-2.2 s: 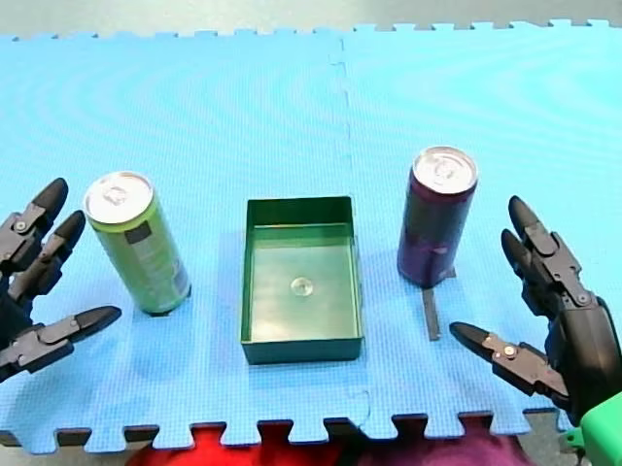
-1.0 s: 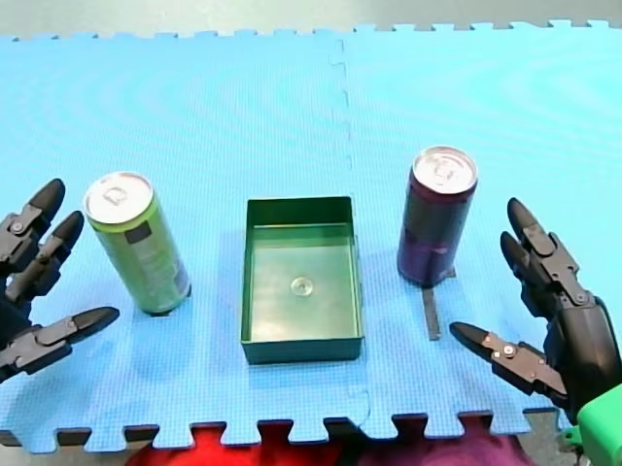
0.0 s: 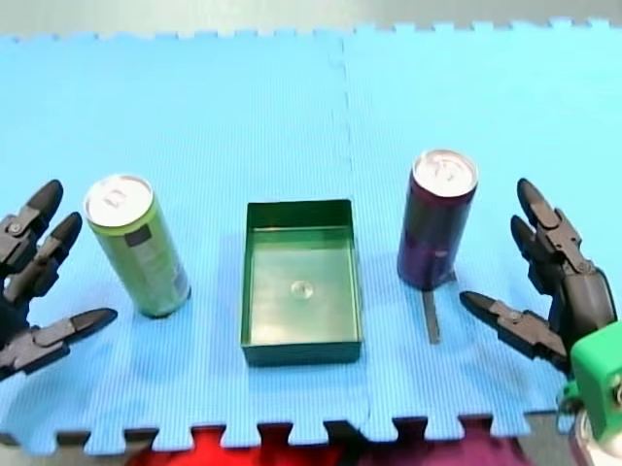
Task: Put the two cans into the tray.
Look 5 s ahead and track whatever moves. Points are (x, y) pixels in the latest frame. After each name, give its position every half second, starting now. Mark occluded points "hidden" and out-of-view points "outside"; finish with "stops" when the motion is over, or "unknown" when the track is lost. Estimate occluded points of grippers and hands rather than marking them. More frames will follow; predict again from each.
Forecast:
robot's right hand: (483, 252) (482, 250) (469, 246) (464, 247) (459, 242) (450, 237) (442, 227) (434, 220) (427, 218) (419, 215) (418, 214)

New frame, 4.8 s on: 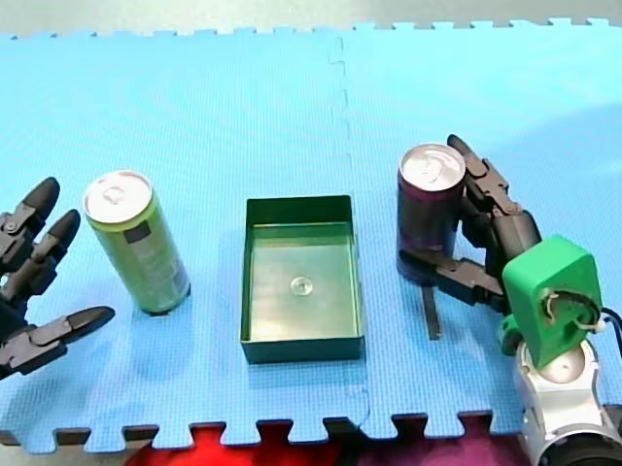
purple can: (429, 213) (432, 212) (434, 213) (432, 212) (431, 211) (431, 209) (433, 209) (436, 207) (434, 185) (424, 141) (405, 130)
robot's right hand: (416, 214) (421, 213) (426, 210) (422, 205) (420, 204) (412, 207) (414, 207) (416, 207) (412, 179) (405, 141) (386, 129)

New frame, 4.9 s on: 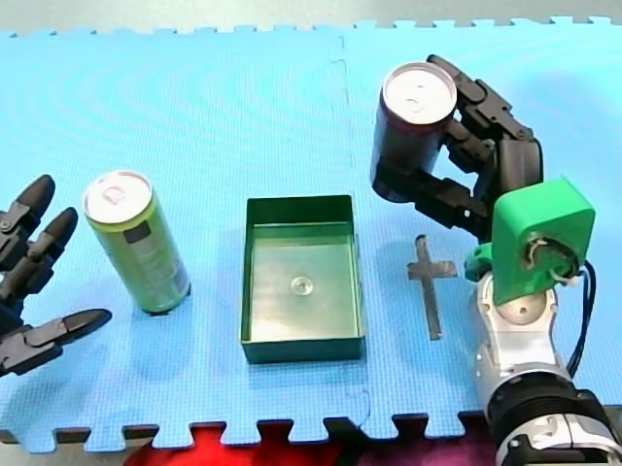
purple can: (411, 132) (379, 121) (349, 126) (329, 142) (320, 160) (314, 177) (306, 181) (304, 190) (305, 192) (307, 193) (310, 194)
robot's left hand: (79, 271) (82, 268) (81, 268) (81, 268) (80, 271) (79, 273) (79, 277) (76, 280) (67, 281) (61, 282) (58, 283)
robot's right hand: (389, 132) (358, 123) (329, 131) (311, 147) (301, 168) (292, 178) (284, 183) (282, 194) (282, 194) (285, 192) (289, 195)

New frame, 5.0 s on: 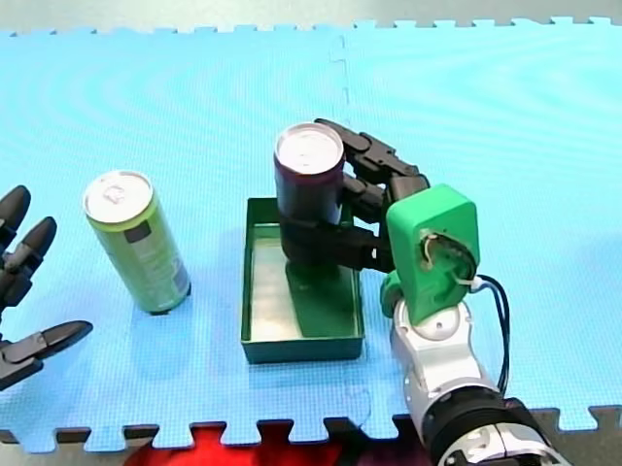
purple can: (310, 193) (312, 202) (316, 210) (320, 216) (320, 217) (317, 217) stops
robot's left hand: (58, 283) (54, 287) (54, 289) (56, 292) (59, 294) (60, 298) (59, 296) (58, 294) (60, 293) stops
robot's right hand: (289, 194) (292, 200) (297, 210) (301, 215) (302, 216) (300, 218) (317, 222) (320, 219) (336, 215) (380, 208) (417, 208)

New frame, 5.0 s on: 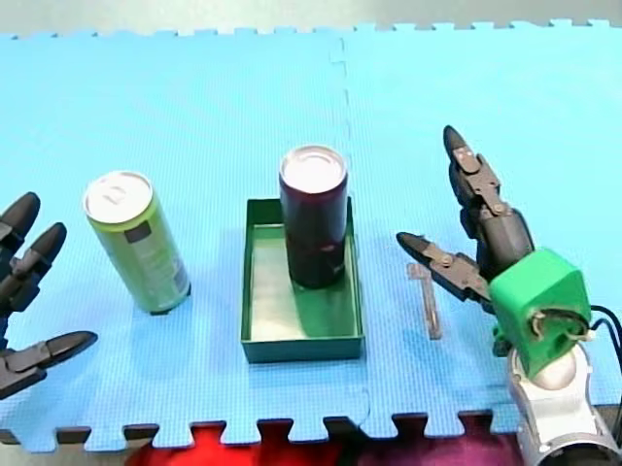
robot's left hand: (64, 292) (66, 293) (64, 292) (76, 278) (80, 247) (80, 247) (95, 262) (111, 268) (123, 260) (128, 263) (133, 263)
robot's right hand: (417, 208) (428, 220) (428, 227) (414, 232) (411, 234) (416, 232) (420, 230) (423, 230) (424, 229) (427, 227) (428, 227)

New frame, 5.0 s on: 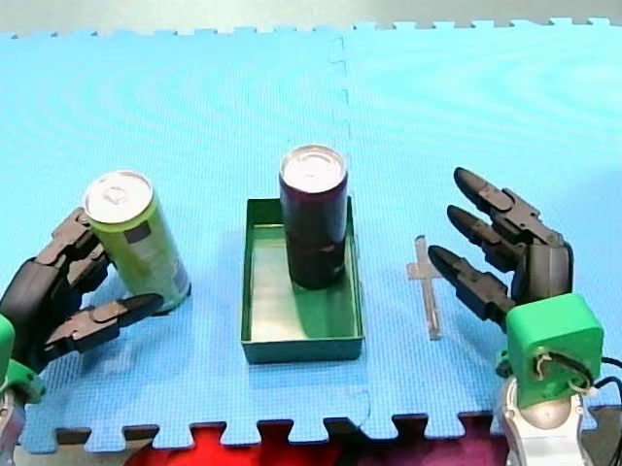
green can: (137, 243) (141, 238) (145, 234) (145, 234) (144, 234) (143, 232) (143, 230) (144, 229) (143, 228) (142, 227) (138, 214)
robot's left hand: (133, 263) (139, 258) (143, 246) (145, 239) (143, 235) (144, 231) (148, 228) (153, 228) (175, 228) (170, 224) (165, 219)

